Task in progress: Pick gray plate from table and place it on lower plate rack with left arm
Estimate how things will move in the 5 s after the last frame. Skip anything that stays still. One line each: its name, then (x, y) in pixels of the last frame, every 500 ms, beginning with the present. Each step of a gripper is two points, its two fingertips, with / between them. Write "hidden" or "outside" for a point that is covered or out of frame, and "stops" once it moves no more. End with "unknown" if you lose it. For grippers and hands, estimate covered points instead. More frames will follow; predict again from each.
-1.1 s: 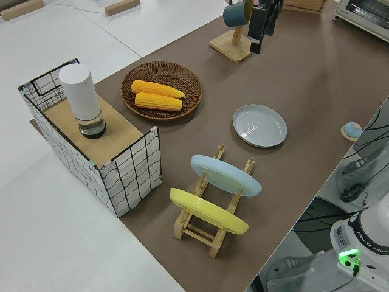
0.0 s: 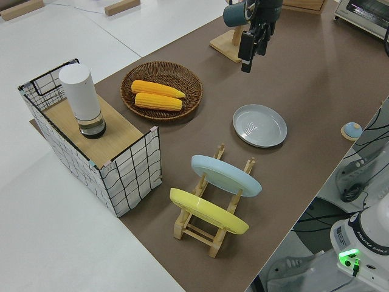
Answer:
gray plate: (260, 126) (260, 126) (260, 126) (260, 126) (260, 126) (260, 126) (259, 124) (254, 125) (247, 126) stops
robot's left gripper: (259, 56)/(246, 72) (251, 94)/(239, 110) (250, 117)/(239, 133) (250, 129)/(241, 146) (255, 134)/(246, 151) (253, 142)/(251, 146) (253, 142)/(252, 144) (247, 135)/(247, 137) (243, 130)/(243, 130) (246, 126)/(246, 126) (241, 124)/(241, 124)

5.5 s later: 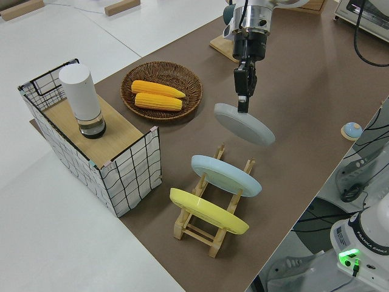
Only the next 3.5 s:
gray plate: (244, 124) (246, 135) (247, 147) (246, 148) (242, 149) stops
robot's left gripper: (242, 113)/(242, 113) (242, 120)/(242, 120) (247, 135)/(247, 135) (248, 134)/(248, 134) (247, 123)/(247, 126) (239, 114)/(238, 119) (241, 91)/(240, 97) (251, 53)/(241, 65)

